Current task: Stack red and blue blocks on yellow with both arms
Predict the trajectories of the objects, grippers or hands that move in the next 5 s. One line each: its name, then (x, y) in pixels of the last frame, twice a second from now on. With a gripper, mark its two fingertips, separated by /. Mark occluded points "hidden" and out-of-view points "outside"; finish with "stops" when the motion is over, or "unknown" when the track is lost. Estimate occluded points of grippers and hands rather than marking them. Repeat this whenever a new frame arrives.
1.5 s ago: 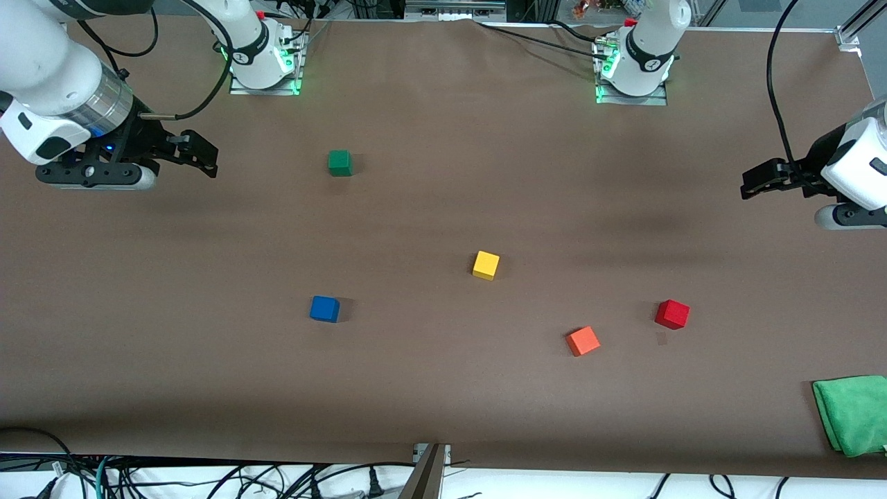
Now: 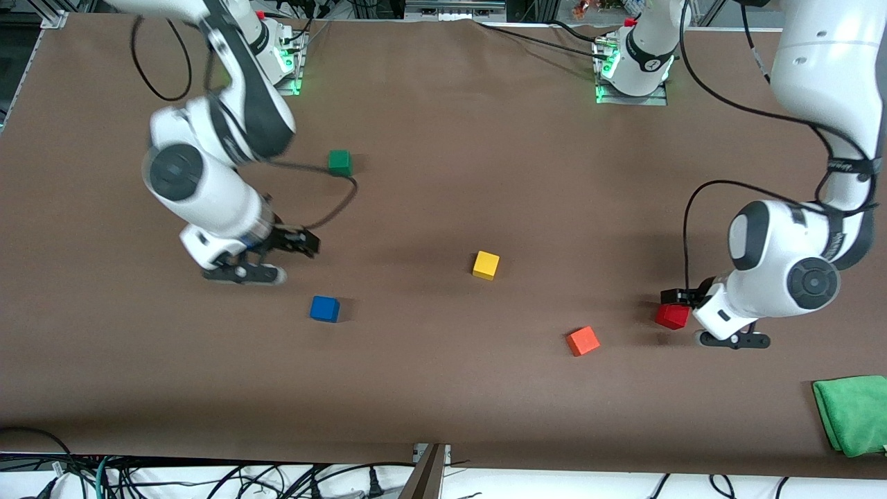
blue block: (324, 309) (324, 309) (324, 309) (322, 309) (314, 303) (321, 302) (333, 301) (357, 293) (399, 275) (451, 255) (479, 249)
red block: (672, 315) (672, 315) (672, 315) (637, 299) hidden hidden (486, 256) hidden hidden (486, 256) (486, 256)
robot's left gripper: (664, 302)/(704, 304) (656, 314)/(695, 318) (656, 318)/(678, 320) (621, 306)/(644, 308) (510, 270)/(533, 271) (471, 252)/(493, 257) (472, 260)/(493, 266) (466, 263)/(502, 271) (528, 286)/(573, 285) (655, 271)/(708, 274) (731, 221)/(791, 224)
robot's right gripper: (268, 255)/(311, 257) (297, 293)/(334, 296) (301, 309)/(337, 313) (311, 313)/(332, 315) (299, 307)/(323, 309) (307, 306)/(331, 308) (323, 303)/(347, 306) (332, 302)/(356, 306) (386, 274)/(408, 282) (449, 249)/(469, 260) (473, 247)/(492, 258)

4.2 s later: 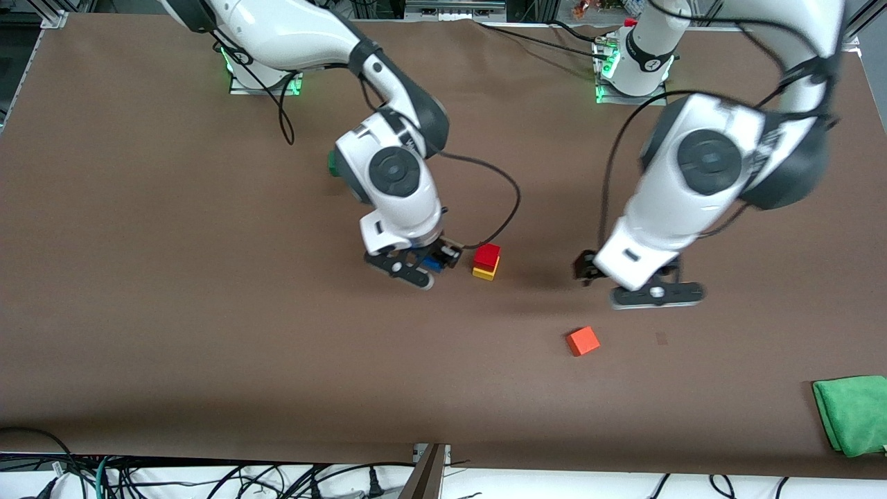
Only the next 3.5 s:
blue block: (434, 258) (466, 252) (482, 249) stops
robot's left gripper: (584, 281)/(634, 279) (697, 258)/(753, 264) (752, 201)/(811, 201) stops
robot's right gripper: (418, 257)/(440, 267) (461, 249)/(481, 260) (479, 245)/(498, 256) (481, 244)/(499, 255) (480, 246)/(498, 258) (477, 245)/(499, 259) (458, 243)/(490, 267) (380, 235)/(421, 259)

